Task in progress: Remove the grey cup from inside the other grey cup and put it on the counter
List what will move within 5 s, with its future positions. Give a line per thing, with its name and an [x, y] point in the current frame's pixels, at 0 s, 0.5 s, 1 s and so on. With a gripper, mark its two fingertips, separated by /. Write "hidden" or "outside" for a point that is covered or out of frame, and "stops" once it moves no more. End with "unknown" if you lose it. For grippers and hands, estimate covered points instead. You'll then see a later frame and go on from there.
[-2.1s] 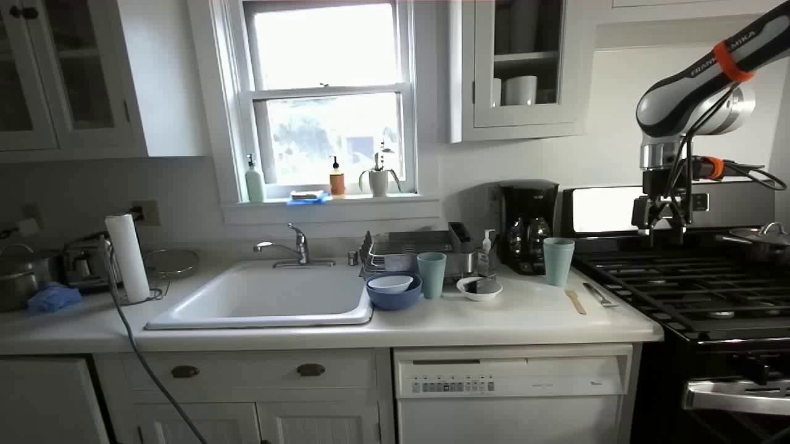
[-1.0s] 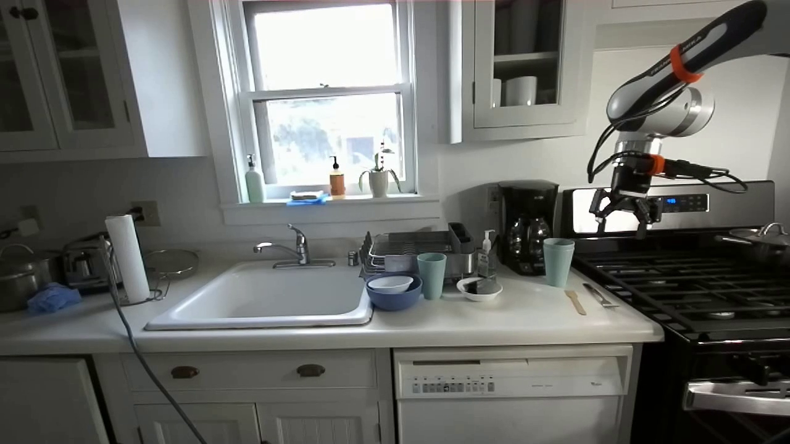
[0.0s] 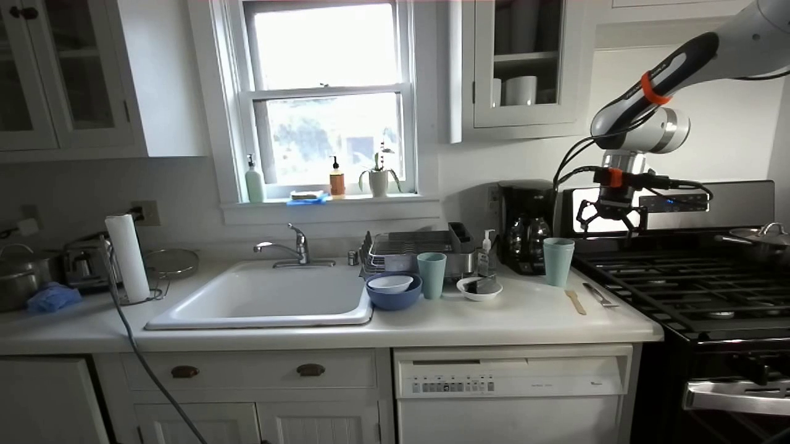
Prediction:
grey-green plastic cup: [558, 260] [558, 260] [558, 260] [558, 260] [558, 260] [558, 260] [558, 259] [558, 252] [558, 243] [551, 241] [550, 249]
grey-green plastic cup: [558, 263] [558, 263] [558, 263] [558, 263] [558, 263] [558, 263] [558, 262] [558, 256] [557, 248] [550, 246] [549, 254]
gripper: [626, 246]/[587, 240] [601, 239]/[569, 229] [586, 246]/[560, 235] [578, 250]/[566, 244] [578, 248]/[566, 241] [573, 249]/[567, 245] [570, 248]/[570, 247] [577, 236]/[576, 236] [582, 228]/[581, 227] [570, 222]/[568, 222] [567, 230]/[566, 230]

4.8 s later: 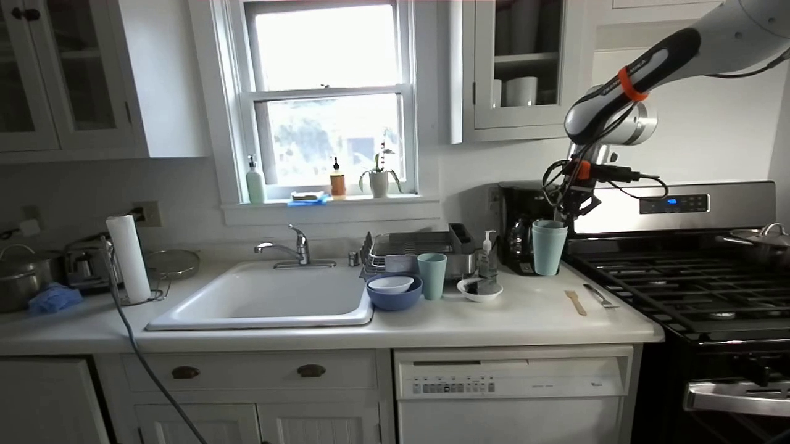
grey-green plastic cup: [548, 245] [553, 255] [547, 251] [542, 246] [536, 241] [542, 245] [539, 240] [534, 232] [539, 231] [545, 229] [551, 228]
grey-green plastic cup: [548, 250] [552, 258] [544, 262] [536, 265] [528, 268] [527, 270] [525, 269] [522, 267] [519, 267] stops
gripper: [568, 227]/[567, 227] [571, 236]/[569, 236] [571, 229]/[570, 229] [562, 227]/[561, 227] [556, 228]/[555, 228] [563, 234]/[562, 234] [562, 229]/[561, 229] [556, 221]/[555, 221] [551, 220]/[550, 219] [555, 212]/[554, 212] [572, 217]/[571, 216]

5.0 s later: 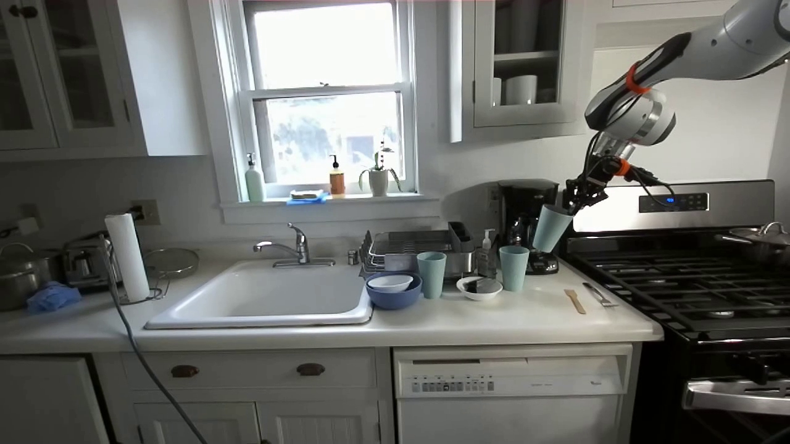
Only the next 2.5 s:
grey-green plastic cup: [551, 228] [550, 248] [552, 261] [553, 270] stops
gripper: [572, 217]/[571, 216] [570, 235]/[569, 235] [570, 250]/[569, 250] [579, 247]/[564, 245] [603, 226]/[574, 222] [624, 199]/[596, 197]

